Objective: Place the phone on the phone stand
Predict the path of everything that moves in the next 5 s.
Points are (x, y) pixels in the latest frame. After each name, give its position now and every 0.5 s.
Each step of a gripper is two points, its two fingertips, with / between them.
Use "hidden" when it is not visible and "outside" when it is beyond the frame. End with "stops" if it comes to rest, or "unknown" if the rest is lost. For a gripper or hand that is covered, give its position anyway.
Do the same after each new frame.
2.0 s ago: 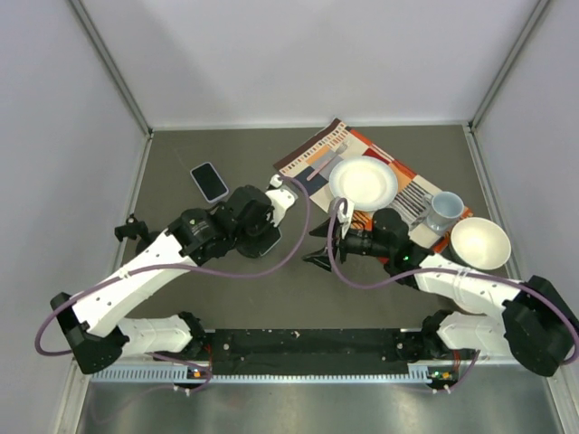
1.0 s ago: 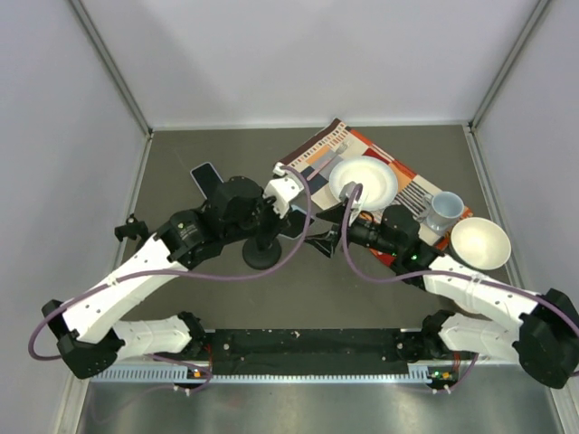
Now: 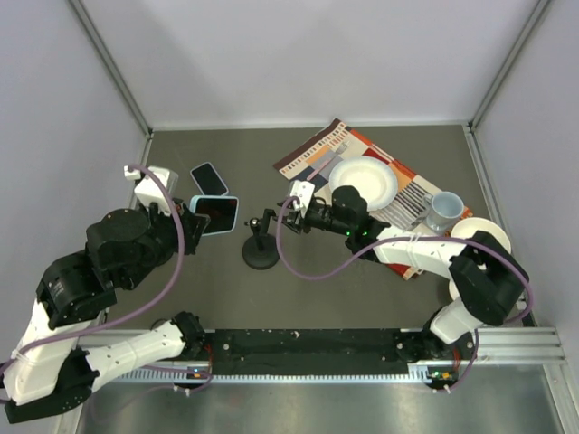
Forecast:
phone in light blue case: (214, 215) (224, 223) (234, 227) (276, 240) (302, 243) (296, 236) (290, 234) (287, 235) (287, 236) (284, 231) (281, 227)
black phone stand: (261, 242) (261, 242) (262, 243) (264, 247) (268, 257) (269, 257) (269, 257) (269, 258) (269, 257) (267, 249) (265, 242)
robot's left gripper: (205, 215)/(209, 216) (215, 224)/(218, 225) (223, 226)/(226, 227) (262, 241)/(264, 243) (295, 240)/(296, 244) (288, 229)/(289, 232) (285, 229)/(286, 232) (282, 232)/(283, 235) (281, 231)/(282, 234) (276, 238)/(278, 240) (273, 225)/(276, 226)
robot's right gripper: (273, 217)/(277, 206) (271, 218)/(274, 209) (269, 212)/(269, 211) (274, 215)/(274, 215) (275, 222)/(275, 222) (277, 220)/(277, 219) (277, 222)/(277, 222) (278, 228)/(278, 228) (279, 226)/(279, 226) (281, 222)/(282, 222) (291, 207)/(291, 207)

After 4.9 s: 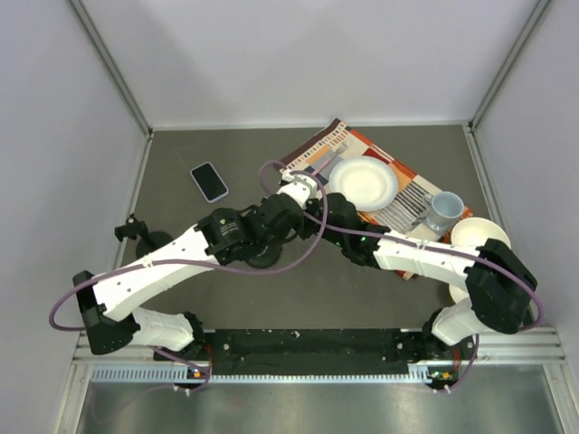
phone in light blue case: (281, 227) hidden hidden hidden hidden hidden hidden hidden (283, 261) hidden hidden
black phone stand: (265, 242) (267, 240) (268, 238) (268, 240) (268, 241) (269, 244) (265, 246) (267, 250) (269, 254) (257, 245) (236, 229)
robot's left gripper: (271, 230)/(274, 232) (277, 223)/(280, 224) (273, 225)/(277, 226) (272, 231)/(275, 232) (271, 233)/(274, 234) (270, 237)/(274, 238) (261, 239)/(264, 241) (251, 246)/(254, 247) (265, 260)/(268, 261) (281, 262)/(284, 264) (264, 226)/(268, 226)
robot's right gripper: (287, 213)/(287, 213) (296, 202)/(296, 202) (290, 206)/(291, 206) (289, 216)/(289, 216) (290, 218)/(290, 218) (290, 224)/(291, 224) (281, 222)/(281, 222) (270, 229)/(276, 226) (289, 249)/(307, 231) (308, 257)/(327, 233) (328, 257)/(347, 228)

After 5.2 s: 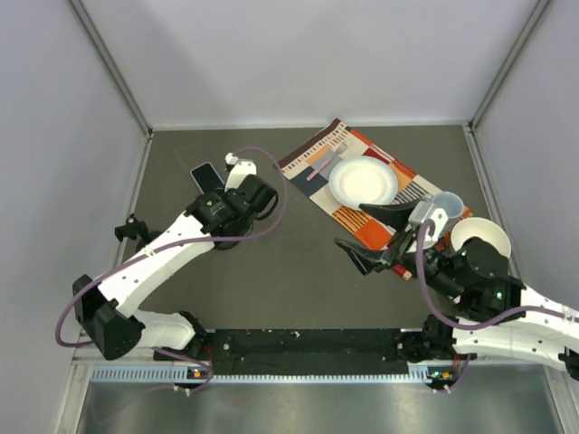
phone in light blue case: hidden (252, 226) (279, 242) (278, 243) (279, 243) (279, 244) (277, 246) (276, 248) (278, 247) (280, 246) (280, 242)
black phone stand: (230, 224) (250, 240) (272, 252) (272, 252) (272, 251) (277, 252) stops
robot's left gripper: (231, 218)/(234, 218) (248, 232)/(251, 233) (268, 246)/(271, 248) (270, 246)/(272, 248) (269, 246)/(272, 248) (266, 245)/(268, 247) (264, 244)/(267, 246) (261, 246)/(263, 249) (262, 247)/(265, 250) (269, 241)/(271, 244) (252, 210)/(279, 231)
robot's right gripper: (334, 238)/(356, 206) (318, 228)/(338, 206) (304, 256)/(307, 233) (289, 246)/(288, 227) (286, 246)/(285, 229) (285, 244)/(284, 240) (282, 247)/(283, 242) (276, 252)/(277, 247) (277, 258)/(281, 246) (294, 252)/(306, 234) (308, 252)/(325, 233)

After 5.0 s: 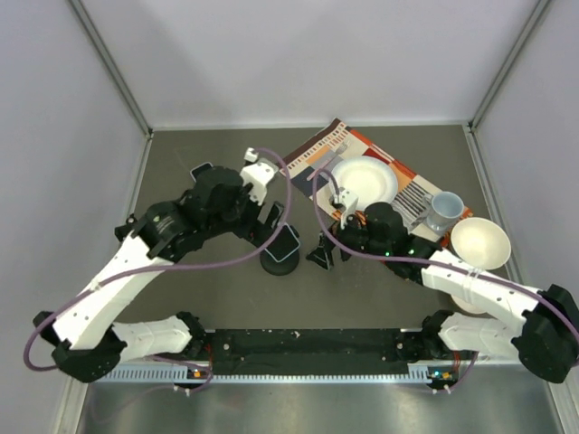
phone in light blue case: (280, 241) (279, 241) hidden hidden (280, 242) (282, 222) (276, 183) (267, 174) stops
black phone stand: (280, 250) (279, 250) (279, 250) (279, 250) (279, 250) (286, 231) (283, 196) (273, 189) stops
robot's left gripper: (248, 208)/(276, 229) (165, 218)/(197, 228) (187, 219)/(218, 231) (188, 218)/(219, 230) (195, 218)/(225, 229) (198, 219)/(228, 230) (203, 219)/(232, 231) (207, 219)/(236, 231) (212, 219)/(241, 232) (216, 222)/(244, 235) (202, 231)/(232, 228)
robot's right gripper: (306, 255)/(324, 235) (274, 248)/(297, 219) (255, 249)/(281, 220) (260, 238)/(281, 222) (266, 232)/(290, 219) (266, 203)/(290, 189) (259, 163)/(282, 153) (250, 157)/(275, 149) (251, 157)/(275, 149) (248, 158)/(280, 150) (265, 150)/(301, 139)

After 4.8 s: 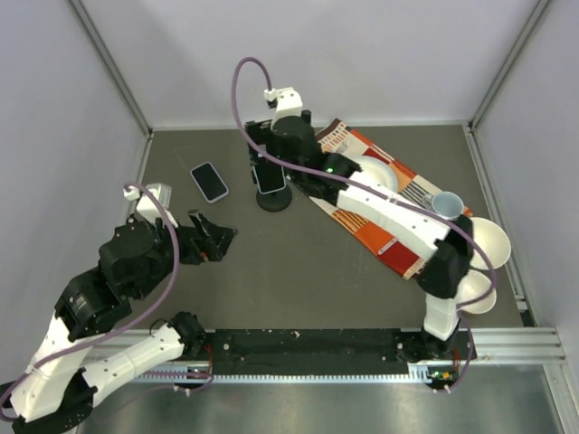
black phone stand: (146, 241) (146, 241) (146, 241) (146, 241) (149, 242) (180, 245) (213, 247) (241, 249) (244, 246) stops
robot's left gripper: (206, 229)/(236, 228) (207, 231)/(239, 220) (133, 247)/(148, 214) (141, 247)/(140, 214) (144, 240)/(142, 219) (154, 231)/(152, 219) (210, 240)/(211, 228) (248, 246)/(254, 219) (213, 241)/(220, 220) (183, 238)/(206, 221) (197, 238)/(223, 222)
robot's right gripper: (250, 145)/(284, 136) (308, 217)/(338, 201) (305, 233)/(330, 214) (306, 233)/(331, 214) (306, 233)/(331, 214) (306, 232)/(331, 213) (305, 233)/(330, 214) (305, 232)/(331, 213) (292, 242)/(309, 225) (250, 248)/(266, 230) (242, 242)/(247, 234)

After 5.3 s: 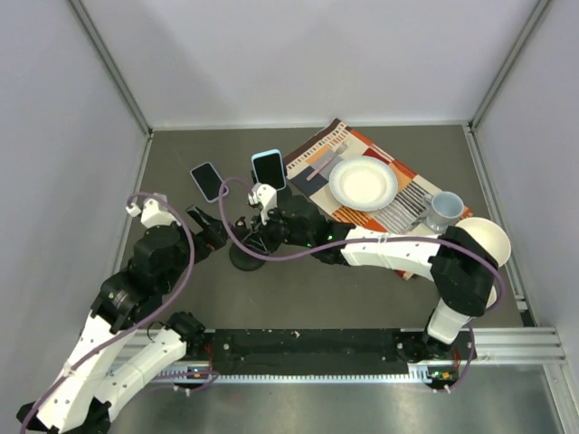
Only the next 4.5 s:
phone in lavender case: (209, 182) (209, 182) (209, 182) (209, 182) (208, 183) (205, 199) (203, 232) (204, 244) (201, 244) (187, 217)
black phone stand: (245, 246) (272, 249) stops
robot's left gripper: (202, 238)/(228, 222) (205, 225)/(225, 202) (195, 187)/(218, 172) (196, 192)/(221, 180) (201, 199)/(225, 187) (201, 203)/(219, 193) (200, 255)/(219, 241) (197, 255)/(221, 239) (196, 250)/(212, 239) (178, 227)/(197, 211)
robot's right gripper: (246, 238)/(248, 235) (271, 245)/(275, 236) (272, 247)/(286, 223) (272, 247)/(285, 222) (273, 248)/(285, 222) (276, 243)/(292, 219) (280, 237)/(298, 213) (282, 234)/(300, 210) (283, 235)/(302, 210) (285, 232)/(306, 209)

